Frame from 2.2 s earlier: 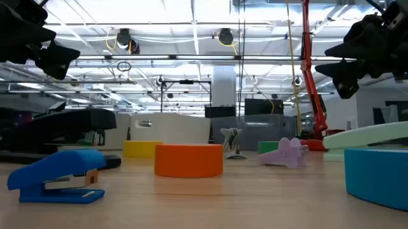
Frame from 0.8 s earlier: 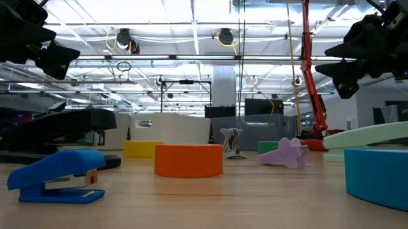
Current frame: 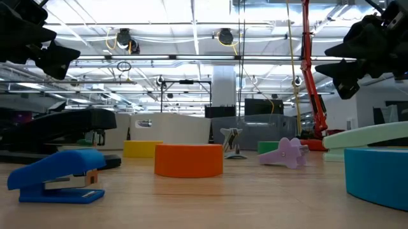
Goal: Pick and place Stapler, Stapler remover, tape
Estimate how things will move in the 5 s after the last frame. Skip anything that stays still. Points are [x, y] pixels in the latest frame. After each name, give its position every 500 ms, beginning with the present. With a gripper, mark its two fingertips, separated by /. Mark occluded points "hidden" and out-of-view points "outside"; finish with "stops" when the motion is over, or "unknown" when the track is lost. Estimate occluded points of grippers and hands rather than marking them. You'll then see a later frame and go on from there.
robot's left gripper: [77, 54]/[52, 36] [78, 46]/[54, 26] [80, 14]/outside [80, 14]/outside [80, 23]/outside [82, 30]/[59, 8] [83, 33]/[61, 12] [83, 33]/[61, 12] [83, 38]/[61, 18] [82, 39]/[61, 17] [82, 37]/[62, 14]
robot's right gripper: [327, 74]/[320, 88] [321, 74]/[319, 91] [316, 77]/[315, 92] outside/[313, 13] [358, 50]/[354, 63] [395, 76]/[393, 83] outside [405, 79]/[405, 79] [400, 91]/[399, 92] [394, 84]/[386, 92] [388, 97]/[380, 106]

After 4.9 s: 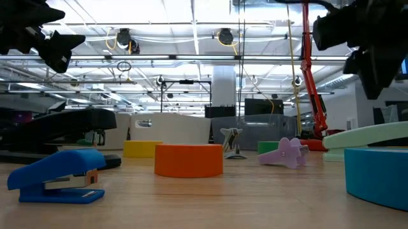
mint green stapler: [372, 141] [373, 142] [373, 142] [373, 140] [374, 139] [340, 108] [306, 78] [273, 48] [261, 61] [255, 80] [255, 104]
robot's right gripper: [383, 90]/[376, 100] [400, 119]/[392, 128] outside/[403, 144] [407, 140]/[402, 145] outside [372, 61]/[370, 78] [293, 39]/[294, 52] [278, 52]/[282, 59] [270, 68]/[274, 73] [261, 93]/[265, 95] [262, 109]/[266, 111]

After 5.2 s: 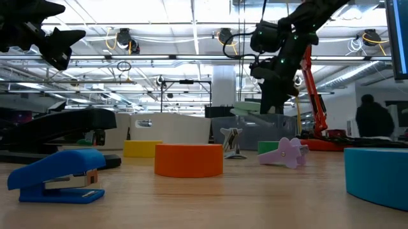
mint green stapler: [254, 114] [257, 119] [258, 122] [257, 127] [255, 133] [255, 136] stops
robot's right gripper: [263, 115]/[268, 116] [266, 121]/[271, 122] [268, 123]/[272, 124] [269, 124]/[273, 125] [268, 133]/[272, 134] [266, 132]/[271, 133] [260, 109]/[264, 110] [257, 70]/[260, 73] [265, 45]/[267, 50] [294, 61]/[295, 65] [301, 60]/[299, 68]

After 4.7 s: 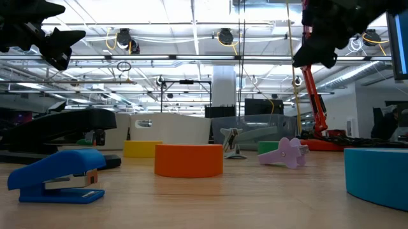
robot's left gripper: [83, 32]/[62, 9] [83, 32]/[62, 9] [83, 31]/[62, 7] [84, 28]/outside [60, 54]/[38, 26] [57, 59]/[25, 27] [63, 76]/[32, 58] [60, 115]/[7, 104] [60, 126]/[3, 120] [48, 138]/outside [53, 141]/[12, 142]
robot's right gripper: [296, 60]/[296, 66] [307, 60]/[305, 68] [313, 45]/[310, 54] stops

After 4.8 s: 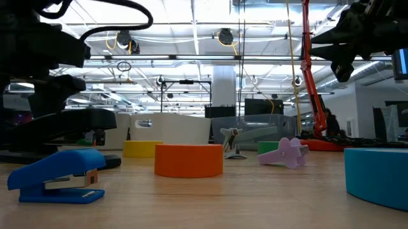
black stapler: [59, 138] [62, 139] [70, 132] [87, 116] [134, 63] [170, 23] [180, 19] [183, 18] [184, 17] [183, 20] [183, 25]
robot's left gripper: [47, 143]/[2, 147] [35, 157]/outside [29, 161]/[4, 164] [59, 133]/[41, 133] [111, 71]/[103, 66] [143, 43]/[140, 36] [154, 38]/[153, 29] [154, 39]/[153, 31] [159, 37]/[157, 28] [154, 42]/[152, 34] [153, 43]/[151, 36]
robot's right gripper: [312, 44]/[309, 53] [312, 44]/[309, 53] [311, 41]/[309, 51] [307, 28]/[304, 38] [289, 29]/[286, 38] outside/[254, 11] outside/[231, 17] outside/[223, 12] outside/[213, 12] outside/[203, 9] outside/[197, 16]

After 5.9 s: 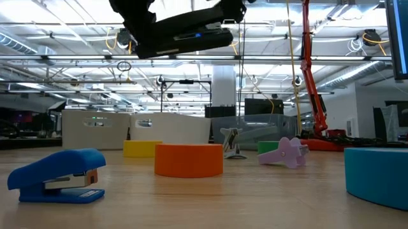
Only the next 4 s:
black stapler: [184, 34] [186, 35] [188, 35] [189, 35] [189, 36] [193, 42] [198, 51] [209, 61] [231, 76]
robot's left gripper: [155, 54]/[153, 48] [158, 53]/[157, 46] [158, 53]/[157, 46] [159, 53]/[157, 46] [158, 52]/[157, 45] [159, 53]/[157, 45] [145, 62]/[140, 51] [129, 57]/[130, 49] [117, 66]/[121, 49]
robot's right gripper: [207, 0]/[207, 21] [214, 19]/[212, 37] [211, 23]/[209, 42] [207, 20]/[206, 38] [208, 21]/[207, 32] [208, 21]/[207, 32] [214, 32]/[213, 41] [222, 49]/[222, 54] [237, 61]/[240, 63]

